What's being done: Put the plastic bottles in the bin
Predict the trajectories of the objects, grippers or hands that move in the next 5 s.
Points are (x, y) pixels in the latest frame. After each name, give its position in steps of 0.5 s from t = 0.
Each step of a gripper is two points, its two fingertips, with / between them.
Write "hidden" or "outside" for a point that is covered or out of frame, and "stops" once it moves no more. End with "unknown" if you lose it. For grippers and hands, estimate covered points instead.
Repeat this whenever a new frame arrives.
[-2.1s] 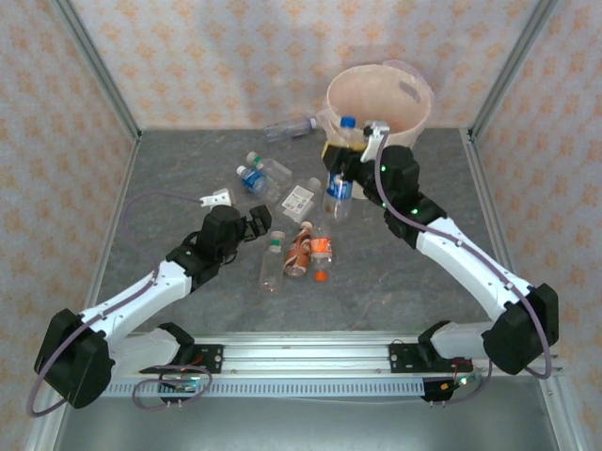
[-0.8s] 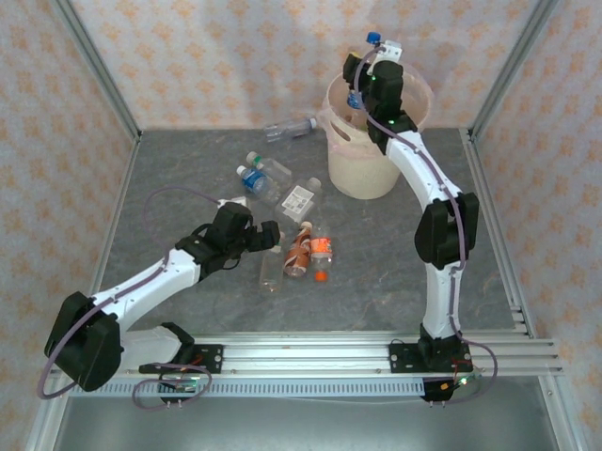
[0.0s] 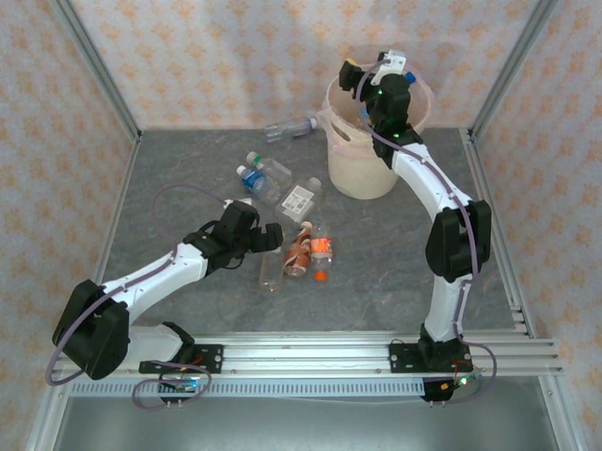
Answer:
clear bottle with green band: (273, 263) (273, 263) (273, 263) (273, 263) (273, 259) (273, 237) (282, 217) (299, 204) (315, 192) (347, 151) (380, 109)
left gripper: (261, 225)/(281, 231) (267, 235)/(289, 243) (265, 256)/(288, 265) (265, 272)/(289, 282) (263, 271)/(284, 278) (260, 251)/(280, 255) (267, 229)/(287, 234) (281, 212)/(302, 219) (296, 196)/(316, 204) (284, 199)/(309, 207) (271, 204)/(301, 211)
right gripper: (346, 63)/(378, 69) (352, 64)/(383, 71) (351, 113)/(381, 115) (353, 130)/(384, 131) (351, 130)/(383, 132) (344, 137)/(373, 138) (334, 144)/(361, 146) (325, 150)/(348, 153) (315, 156)/(335, 161) (343, 120)/(363, 125) (374, 82)/(394, 86)

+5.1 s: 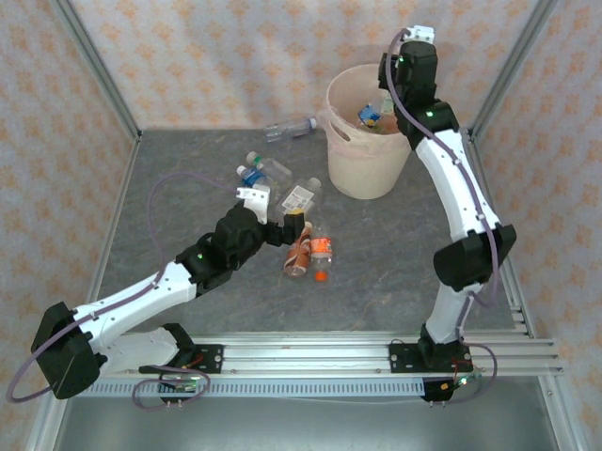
clear bottle with green band: (388, 98) hidden hidden hidden (401, 129) (401, 129) (401, 129) (401, 129) (401, 129) hidden hidden
orange-capped bottle: (321, 252) (321, 252) (321, 252) (321, 252) (321, 252) (321, 252) (325, 254) (332, 255) (333, 232) (351, 184) (375, 132)
left gripper: (267, 205)/(299, 212) (266, 205)/(296, 212) (268, 212)/(296, 218) (265, 215)/(293, 219) (250, 210)/(278, 214) (240, 216)/(268, 216) (242, 218)/(270, 218) (245, 218)/(272, 218) (253, 215)/(280, 217) (261, 217)/(288, 221) (270, 221)/(296, 226)
right gripper: (382, 71)/(403, 75) (376, 86)/(406, 88) (366, 86)/(397, 88) (352, 101)/(381, 104) (316, 171)/(342, 175) (308, 218)/(334, 220) (313, 234)/(338, 239) (319, 241)/(344, 247) (321, 220)/(344, 224) (342, 163)/(365, 167) (368, 100)/(391, 104)

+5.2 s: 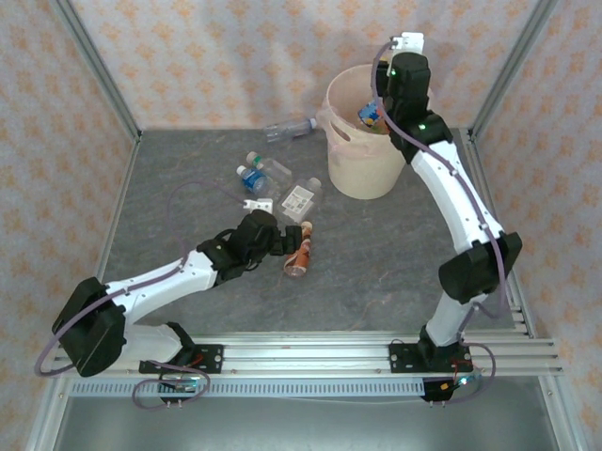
orange-capped bottle: (384, 111) (380, 122) (384, 127) hidden hidden (387, 128) (387, 128) hidden hidden hidden hidden
brown coffee bottle: (299, 250) (299, 250) (299, 250) (299, 250) (299, 250) (302, 244) (308, 214) (311, 187) (313, 187) (320, 176) (344, 142)
left gripper: (273, 223)/(299, 228) (287, 231)/(312, 238) (290, 242)/(315, 249) (291, 253)/(316, 261) (291, 259)/(317, 267) (293, 257)/(317, 265) (295, 232)/(317, 240) (295, 205)/(319, 214) (293, 202)/(322, 213) (282, 201)/(315, 213) (258, 205)/(290, 211)
right gripper: (379, 74)/(402, 79) (365, 83)/(398, 86) (363, 93)/(394, 96) (361, 115)/(390, 119) (353, 139)/(383, 140) (349, 151)/(381, 150) (342, 143)/(372, 145) (317, 146)/(344, 156) (308, 152)/(332, 163) (318, 142)/(339, 151) (345, 111)/(365, 119)

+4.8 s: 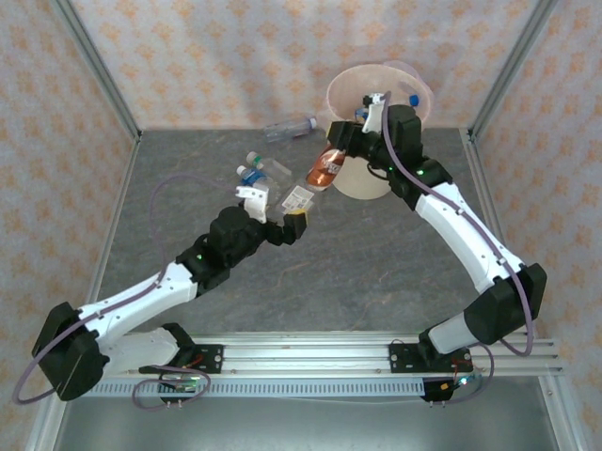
brown coffee bottle: (330, 161) (365, 115) (380, 85) (367, 93) (361, 109) stops
square bottle with white label: (299, 201) (299, 201) (299, 201) (299, 201) (299, 201) (299, 201) (299, 201) (299, 201) (296, 200) (300, 187) (306, 175)
left gripper: (269, 202)/(302, 212) (240, 208)/(271, 209) (223, 212)/(253, 207) (226, 212)/(255, 208) (239, 210)/(267, 210) (259, 204)/(286, 209) (278, 199)/(304, 207) (290, 198)/(316, 210) (286, 204)/(311, 214) (285, 198)/(309, 207) (286, 190)/(310, 200)
right gripper: (330, 129)/(351, 136) (368, 85)/(387, 92) (384, 59)/(402, 65) (368, 59)/(391, 64) (363, 70)/(395, 75) (367, 98)/(400, 102) (371, 125)/(404, 128) (373, 143)/(407, 145) (373, 143)/(407, 146) (352, 144)/(383, 148) (317, 150)/(344, 163)

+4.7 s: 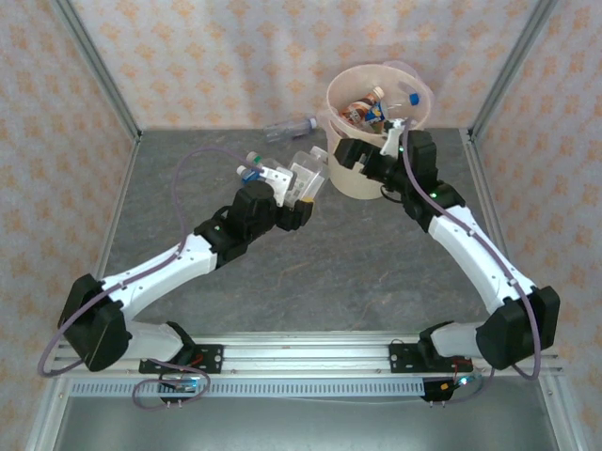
square bottle with white label: (305, 178) (307, 174) (309, 170) (309, 169) (359, 101) (402, 93) (386, 115) (373, 118) stops
left gripper: (285, 192)/(310, 201) (287, 189)/(311, 198) (290, 185)/(315, 195) (289, 183)/(317, 195) (261, 194)/(293, 201) (239, 196)/(272, 199) (238, 197)/(269, 200) (241, 188)/(269, 188) (237, 185)/(257, 175) (240, 180)/(255, 167) (244, 181)/(257, 168)
right gripper: (338, 145)/(367, 149) (309, 154)/(336, 170) (305, 163)/(332, 176) (308, 163)/(330, 175) (349, 99)/(374, 105) (390, 75)/(417, 83) (394, 73)/(425, 85) (382, 87)/(412, 96) (363, 119)/(394, 122) (357, 140)/(392, 138) (357, 143)/(392, 140)

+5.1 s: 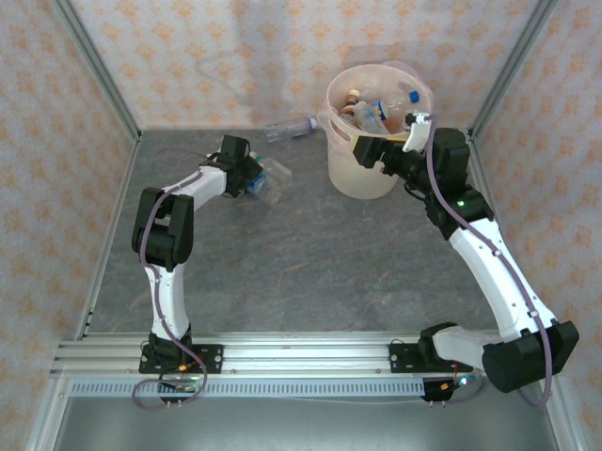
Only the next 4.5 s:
blue-label bottle with white cap: (260, 186) (259, 190) (260, 170) (283, 161) (295, 154) (303, 147) (337, 114) (396, 60) (371, 86) (350, 97)
left gripper: (245, 181)/(257, 168) (244, 184)/(256, 172) (243, 163)/(257, 150) (270, 156)/(283, 144) (275, 149)/(294, 139) (273, 140)/(300, 133) (246, 145)/(278, 136) (228, 162)/(257, 148) (252, 166)/(272, 154) (264, 172)/(284, 160)
right gripper: (357, 143)/(392, 140) (357, 143)/(392, 140) (331, 157)/(365, 151) (298, 167)/(325, 164) (293, 170)/(317, 166) (294, 171)/(318, 165) (321, 141)/(347, 137) (372, 80)/(400, 82) (354, 83)/(385, 90) (362, 91)/(393, 96)

